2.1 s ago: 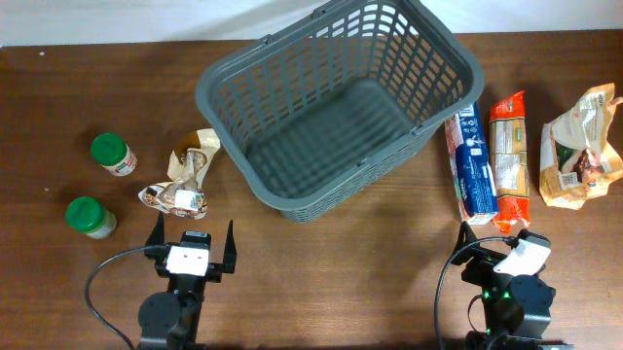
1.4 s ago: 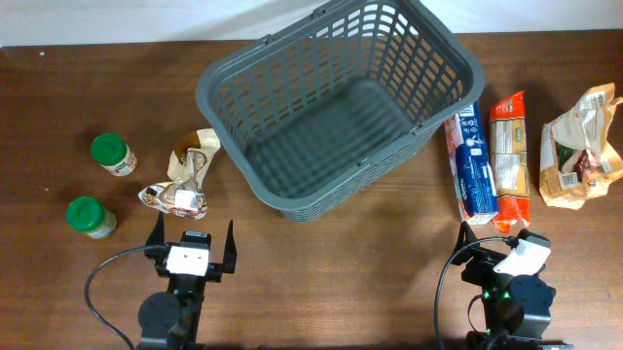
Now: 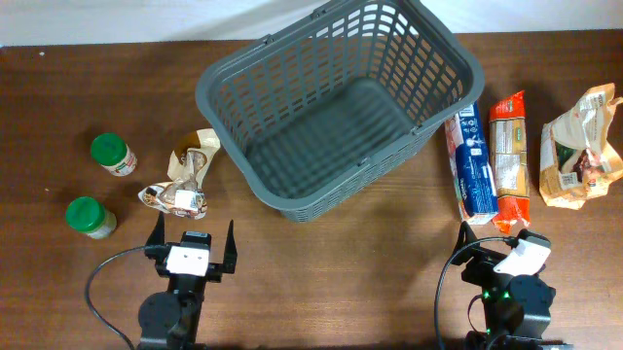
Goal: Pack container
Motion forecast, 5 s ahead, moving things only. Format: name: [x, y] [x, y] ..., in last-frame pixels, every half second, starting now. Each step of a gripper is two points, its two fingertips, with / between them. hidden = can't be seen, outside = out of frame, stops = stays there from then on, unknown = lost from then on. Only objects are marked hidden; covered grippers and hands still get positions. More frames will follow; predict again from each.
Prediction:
grey plastic basket: [340, 109] [340, 109] [340, 109] [340, 109] [339, 108] [337, 102] [341, 93] [350, 91] [348, 90] [335, 89] [323, 89]
robot's left gripper: [173, 216]/[227, 222] [140, 207]/[208, 216] [148, 121]/[221, 146] [256, 182]/[256, 182] [325, 244]/[325, 244] [334, 212]/[334, 212] [296, 183]/[296, 183] [269, 182]/[270, 183] [201, 175]/[249, 203] [157, 176]/[226, 202] [172, 171]/[237, 195]
robot's right gripper: [467, 225]/[512, 239] [461, 222]/[508, 229] [494, 175]/[551, 187] [481, 82]/[481, 82] [413, 83]/[413, 84] [436, 100]/[436, 100] [435, 117]/[435, 117] [436, 108]/[436, 108] [549, 60]/[549, 60] [482, 82]/[482, 82] [452, 84]/[452, 84]

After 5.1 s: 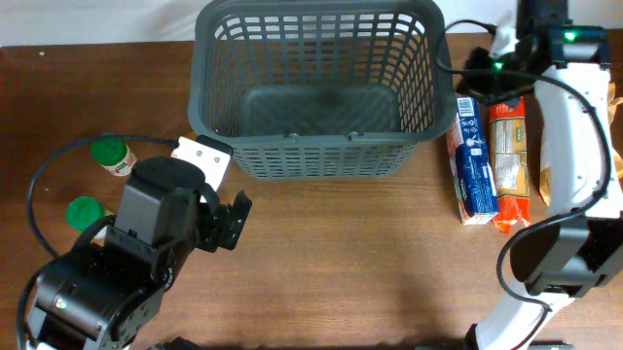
tan and orange food bag: [581, 150] [581, 150] [581, 150] [579, 151] [581, 124] [588, 76] [512, 67] [437, 59] [361, 51] [370, 73] [378, 95]
robot's left gripper: [172, 171]/[237, 195] [166, 178]/[232, 198] [159, 178]/[226, 197] [174, 169]/[236, 190] [184, 167]/[242, 188] [78, 175]/[148, 161] outside/[25, 176] outside/[14, 183] stops
robot's right gripper: [461, 90]/[461, 90] [536, 113]/[574, 129] [598, 117]/outside [555, 151]/[585, 168] [572, 154]/[575, 155] [593, 66]/[598, 67] [435, 16]/[439, 13] [365, 39]/[368, 36] [363, 52]/[366, 52] [375, 97]/[378, 98] [385, 100]/[388, 101]

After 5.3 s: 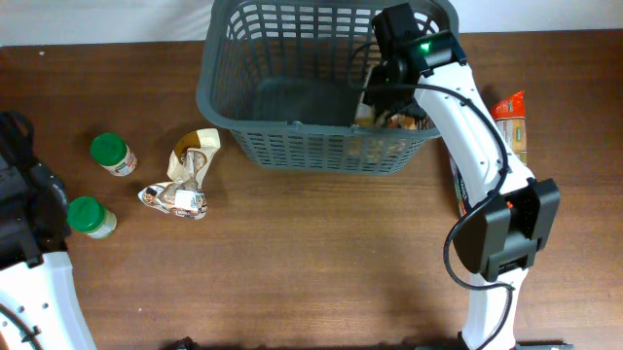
tan and orange food bag: [384, 109] [370, 101] [370, 101] [370, 101] [370, 101] [370, 101] [370, 101] [371, 104] stops
long orange spaghetti packet: [509, 161] [509, 161] [509, 161] [509, 162] [510, 158] [509, 117] [445, 53] [347, 47] [328, 76] [317, 101] [317, 101]
robot's right gripper: [374, 98]/[407, 108] [392, 34]/[449, 40] [555, 51]/[603, 81] [485, 145]/[524, 160] [503, 153]/[504, 153] [548, 91]/[548, 91] [417, 43]/[418, 42] [340, 44]/[340, 43] [322, 81]/[343, 47] outside [486, 119]/[521, 137]

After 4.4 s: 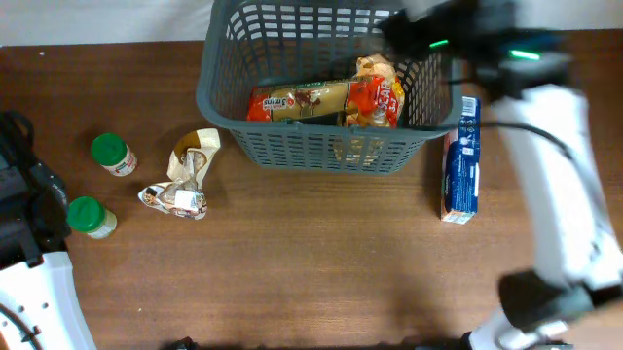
blue box: [461, 160] [461, 160] [461, 160] [510, 120] [483, 65] [396, 56] [338, 76] [320, 94] [316, 97] stops
robot's left gripper: outside/[14, 183] outside/[14, 183] outside/[14, 183] outside/[14, 183] outside/[14, 183] outside/[14, 183] outside/[14, 183] outside/[14, 183] outside/[14, 183] outside/[15, 159] [98, 150]/[130, 138]
robot's right gripper: [387, 17]/outside [505, 99]/[544, 118] [446, 140]/[475, 152] [477, 147]/[480, 148] outside [354, 37]/[355, 32] [336, 78]/[342, 58] [351, 20]/outside outside [606, 6]/outside [599, 13]/outside

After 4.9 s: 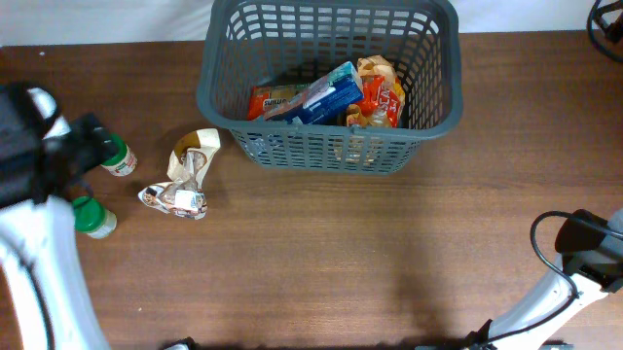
crumpled cream and brown pouch: [185, 177] [185, 177] [188, 175] [192, 172] [191, 169] [189, 168] [190, 168] [186, 153] [154, 83] [128, 27] hidden
robot's left gripper: [64, 157]/[104, 134] [153, 150]/[180, 152] [174, 168]/[197, 172] [191, 172]/[191, 172] [154, 82]/[154, 82] [149, 138]/[185, 142] [168, 170]/[198, 178] [182, 186]/[194, 191] [176, 162]/[179, 163] [127, 6]/[134, 9] [292, 6]/[295, 12]

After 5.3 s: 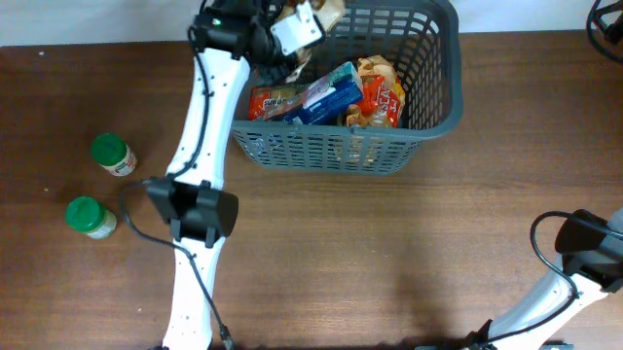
crumpled cream and brown pouch: [300, 34] [295, 70] [295, 70] [295, 70] [295, 70] [295, 70] [295, 70] [295, 70] hidden hidden [295, 70]
green-lidded jar: [114, 155] [114, 155] [114, 155] [114, 155] [115, 155] [118, 158] [120, 161] [243, 8] [273, 33] [322, 76] [279, 103]
robot's left gripper: [288, 57]/[292, 63] [211, 15]/[259, 50] [78, 104]/[131, 93] [81, 152]/[126, 135] [107, 159]/[138, 146] [117, 167]/[141, 157] [110, 150]/[135, 139] outside [333, 56]/[346, 85] [313, 68]/[328, 92] [258, 10]/[303, 47]

